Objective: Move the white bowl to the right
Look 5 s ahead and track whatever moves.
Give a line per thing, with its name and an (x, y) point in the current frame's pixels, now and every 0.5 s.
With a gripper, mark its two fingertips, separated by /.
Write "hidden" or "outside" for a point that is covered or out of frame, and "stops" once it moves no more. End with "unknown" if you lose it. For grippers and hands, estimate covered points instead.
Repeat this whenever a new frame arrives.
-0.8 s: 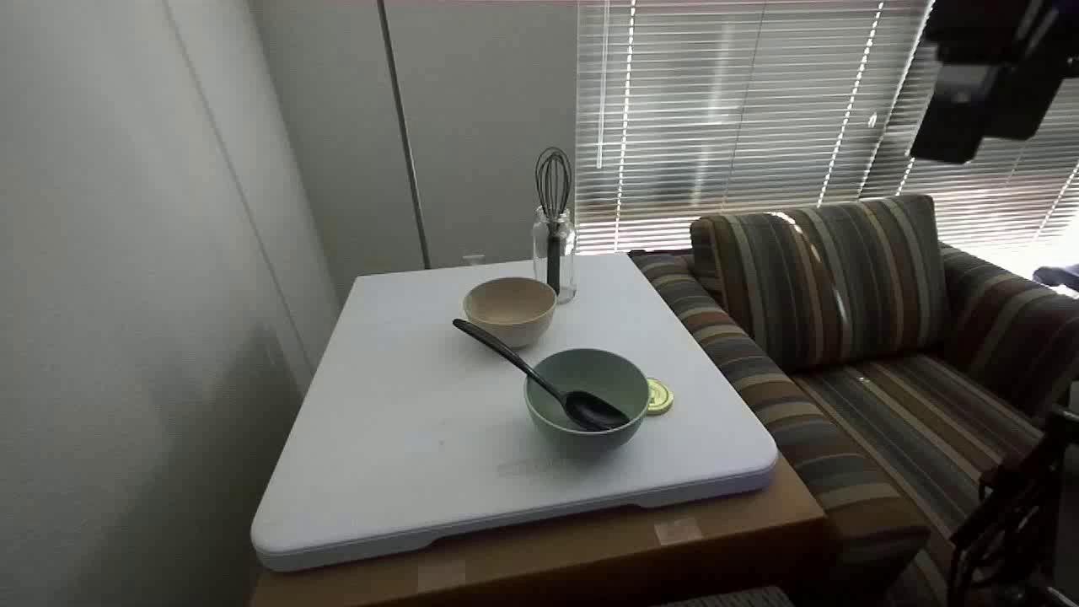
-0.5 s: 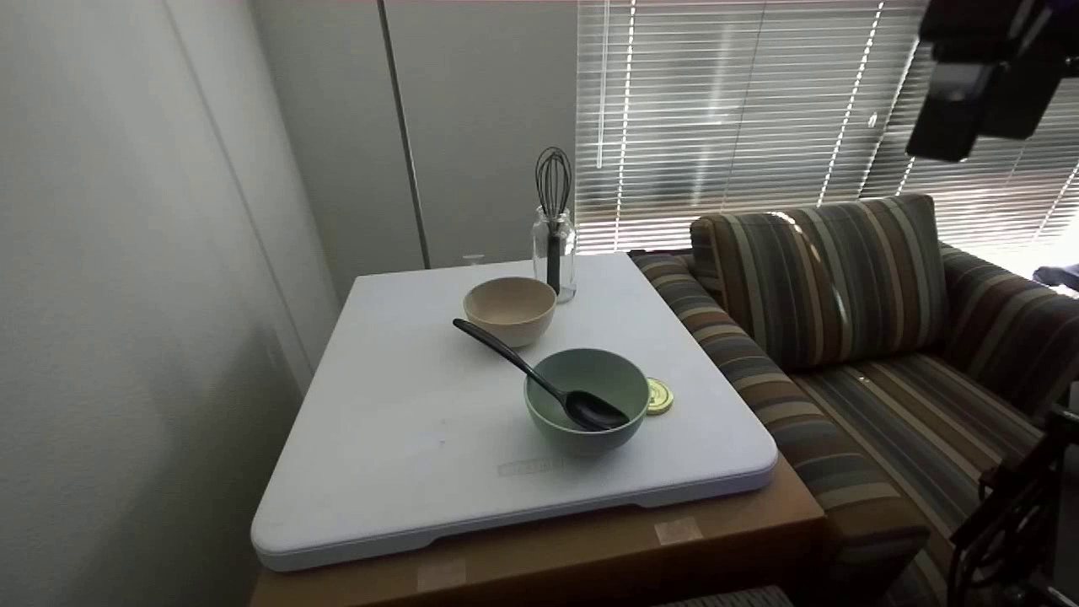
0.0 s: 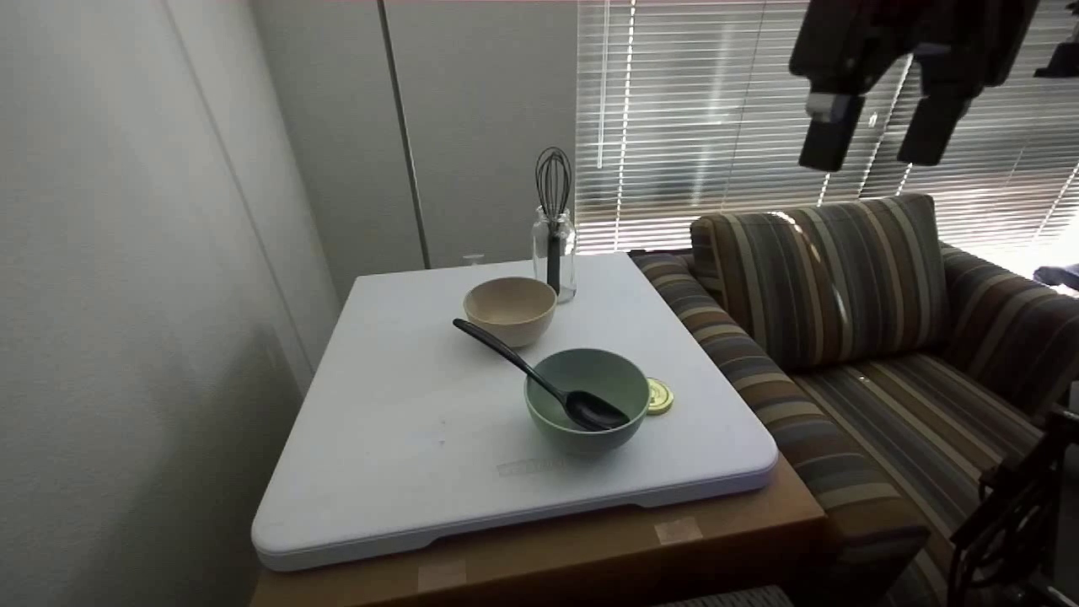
gripper: (903, 155)/(817, 160) (799, 221)/(703, 204) (788, 220)/(693, 203) (683, 205)/(606, 190) (620, 221)/(555, 203) (625, 238)/(561, 224) (615, 287)/(559, 280) (589, 305)/(536, 302) (581, 329)/(548, 328) (559, 316)/(552, 316) (568, 305)/(563, 306)

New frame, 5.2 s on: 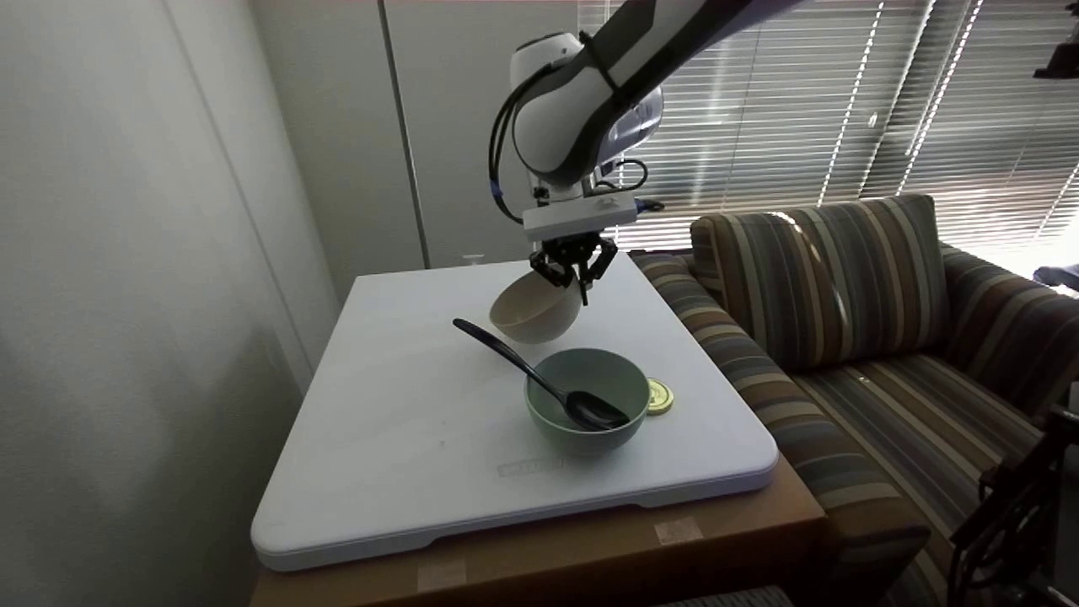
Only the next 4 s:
off-white bowl: (538, 305) (592, 293) (611, 301) (628, 311) stops
gripper: (582, 301)/(577, 302) (635, 288)/(630, 289) (663, 315)/(659, 314) (667, 324)/(662, 323) (661, 317)/(657, 316) (658, 321)/(653, 320) (679, 340)/(648, 331) (685, 331)/(632, 320) (703, 282)/(642, 279)

